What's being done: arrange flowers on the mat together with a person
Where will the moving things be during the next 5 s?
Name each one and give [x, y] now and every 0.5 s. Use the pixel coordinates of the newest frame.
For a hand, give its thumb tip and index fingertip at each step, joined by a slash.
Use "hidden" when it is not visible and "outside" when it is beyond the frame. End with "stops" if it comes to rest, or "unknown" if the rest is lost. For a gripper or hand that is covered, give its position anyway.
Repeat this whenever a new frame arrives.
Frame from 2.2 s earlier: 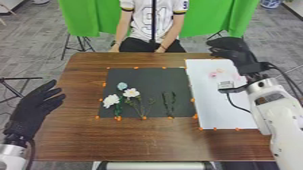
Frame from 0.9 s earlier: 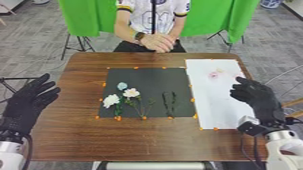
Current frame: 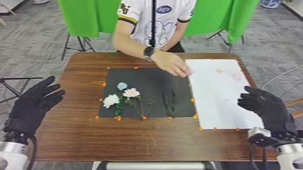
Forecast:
pink flower head: [190, 72] [146, 94] stops
pale pink flower head: [237, 76] [237, 76] [237, 76] [237, 76] [237, 76] [237, 76] [237, 76] [236, 76] [186, 70] [165, 80] [167, 86]
right robot hand: [238, 104]/[245, 87] [228, 102]/[234, 85] [225, 97]/[230, 80] [223, 94]/[224, 80] [231, 87]/[232, 72] [234, 83]/[237, 69] [235, 80]/[238, 70] [234, 78]/[235, 70] [188, 73]/[186, 65] [167, 83]/[162, 76] [169, 88]/[164, 80]
human hand on the left: [186, 71]/[192, 73] [145, 90]/[147, 94] [128, 33]/[129, 37] [119, 51]/[115, 54] stops

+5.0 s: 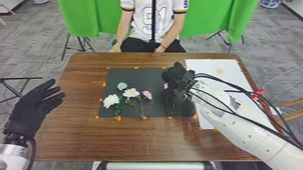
peach flower head: [220, 71] [220, 71] [220, 71] [220, 71] [220, 71] [220, 71] [220, 71] [220, 71] [183, 100] stops
right robot hand: [169, 88]/[164, 80] [169, 88]/[165, 81] [169, 88]/[165, 79] [179, 89]/[177, 77] [202, 94]/[205, 78] [226, 98]/[234, 80] [230, 101]/[238, 81] [224, 102]/[232, 83] [223, 101]/[229, 83] [221, 102]/[228, 83] [220, 102]/[226, 83]
human hand on the left: [120, 51]/[115, 54] [120, 51]/[115, 54] [120, 51]/[115, 54] [121, 49]/[117, 53] [124, 45]/[120, 50] [128, 41]/[124, 47] [197, 56]/[202, 56] [217, 70]/[223, 73] [183, 96]/[187, 99] [149, 58]/[150, 63] [125, 42]/[123, 47]

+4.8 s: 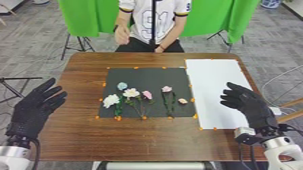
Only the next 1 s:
human hand on the left: [129, 36]/[127, 42] [120, 51]/[116, 54] [121, 51]/[117, 54]

